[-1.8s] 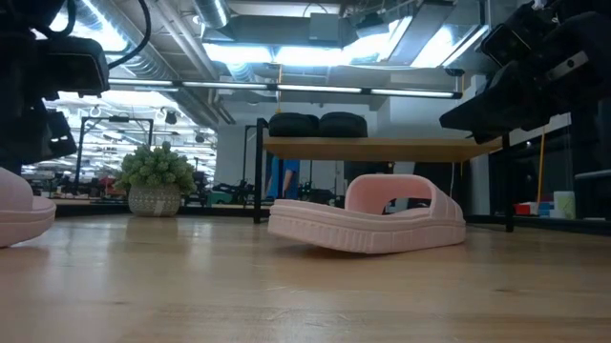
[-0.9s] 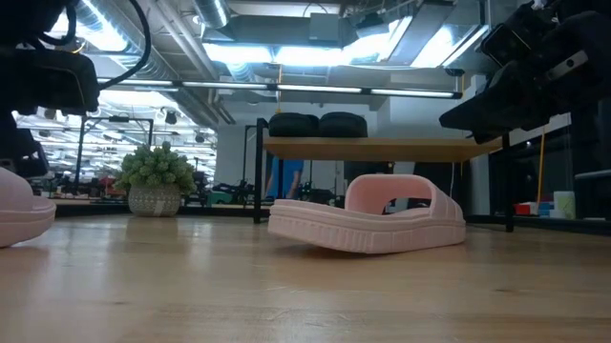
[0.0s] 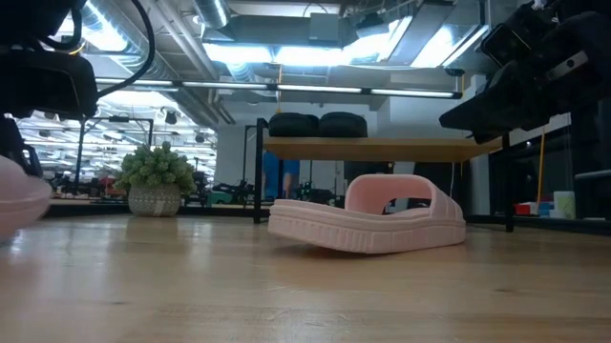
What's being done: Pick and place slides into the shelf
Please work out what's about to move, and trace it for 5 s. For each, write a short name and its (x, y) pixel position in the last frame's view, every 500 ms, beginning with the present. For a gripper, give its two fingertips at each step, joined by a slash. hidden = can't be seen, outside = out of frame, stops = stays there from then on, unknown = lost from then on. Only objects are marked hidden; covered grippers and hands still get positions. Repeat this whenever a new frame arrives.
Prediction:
pink slide: (10, 197) (21, 135) (160, 103) (242, 101) (287, 58) (317, 48) (311, 81) (309, 85) (308, 90) (308, 88) (310, 81)
robot's left gripper: outside outside (114, 43)/(113, 43) (190, 64)/(190, 64) (226, 20)/(226, 20) (261, 17)/(261, 17) (264, 39)/(264, 39) (263, 47)/(263, 47) stops
robot's right gripper: (441, 112)/(441, 112) (441, 111)/(441, 112) (419, 38)/(418, 39) (418, 10)/(417, 10) outside (417, 11)/(401, 4) (402, 33)/(384, 25) (419, 48)/(398, 42) (426, 58)/(404, 52) (434, 69)/(411, 62) (450, 84)/(427, 77)

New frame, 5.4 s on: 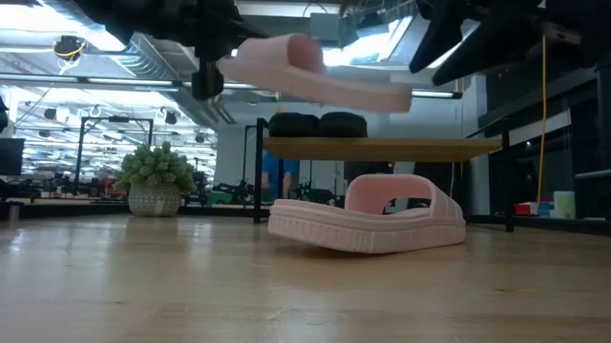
pink slide: (311, 76) (311, 73) (311, 71) (313, 73) (325, 82) (336, 92) (334, 48) (340, 9) (385, 46) (412, 86) (408, 112)
robot's left gripper: (266, 40)/(266, 40) (268, 34)/(268, 34) (268, 34)/(268, 34) (268, 33)/(268, 31) (273, 54)/(274, 43) (273, 41)/(275, 27) outside outside outside outside outside
robot's right gripper: (433, 73)/(411, 63) (406, 99)/(386, 82) (403, 91)/(390, 80) (398, 86)/(395, 84) (402, 90)/(400, 89) (402, 65)/(401, 64) outside outside (409, 11)/(408, 10) (428, 55)/(428, 54) (411, 98)/(411, 97)

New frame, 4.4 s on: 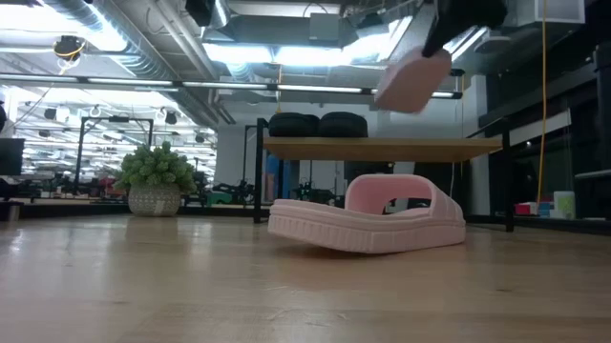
pink slide: (412, 81) (409, 107) (400, 124) (393, 123) (389, 122) stops
robot's right gripper: (427, 45)/(427, 44) (415, 91)/(415, 90) (402, 111)/(402, 110) (395, 112)/(395, 112) (383, 108)/(383, 107) (382, 108)/(382, 105) (373, 91)/(374, 88) (369, 48)/(369, 48) outside (345, 3)/(345, 4) outside

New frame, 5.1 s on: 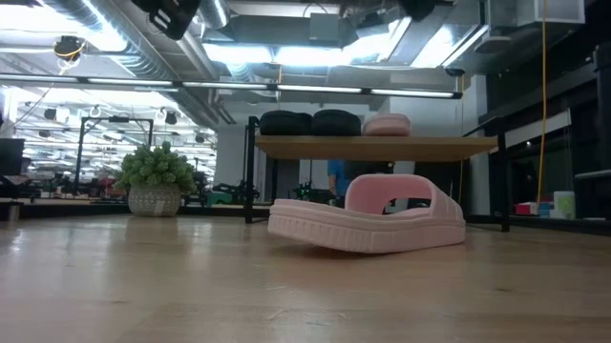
pink slide: (369, 218) (369, 218) (369, 218) (370, 219) (375, 219) (381, 220) (381, 220) (380, 218) (376, 200) (363, 152) (352, 106)
robot's left gripper: outside (156, 37)/(156, 36) (159, 44)/(159, 44) stops
robot's right gripper: outside (293, 64)/(293, 66) (277, 91)/(284, 104) (282, 190)/(295, 191) (290, 217)/(306, 216) (331, 231)/(341, 227) (378, 243)/(383, 237) (380, 243)/(381, 242) (363, 176)/(363, 176) (352, 77)/(352, 77) (338, 28)/(338, 28)

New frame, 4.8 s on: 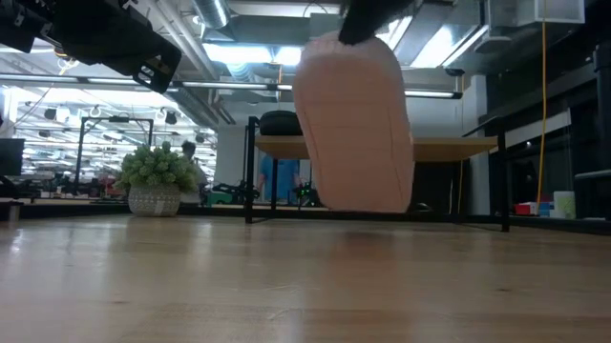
pink slide: (355, 124) (346, 80) (337, 37) (341, 17) (343, 19) (368, 30) (412, 45) (432, 62) (443, 79) (444, 93) (439, 99)
robot's left gripper: (159, 44)/(159, 44) (159, 44)/(159, 44) (159, 44)/(159, 44) (159, 44)/(159, 44) (159, 44)/(159, 44) (159, 44)/(159, 44) (159, 45)/(158, 45) (166, 47)/(165, 47) (170, 48)/(170, 47) stops
robot's right gripper: (344, 43)/(344, 43) outside outside outside outside outside outside (443, 4)/(443, 4) (448, 23)/(448, 23) (448, 43)/(448, 43) (437, 50)/(437, 50)

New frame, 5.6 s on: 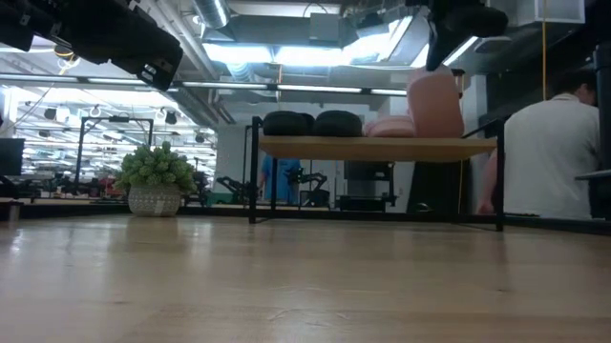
pink slide: (434, 104) (430, 97) (428, 95) (434, 103) (432, 106) (434, 111) (436, 116) stops
robot's right gripper: (432, 62)/(432, 62) (431, 56)/(431, 56) (427, 52)/(427, 52) (431, 62)/(431, 62) (428, 65)/(428, 65) (430, 71)/(429, 69) (433, 72)/(433, 71) (435, 59)/(436, 58) (455, 71)/(460, 67) (454, 99)/(464, 93) (460, 100)/(467, 95)

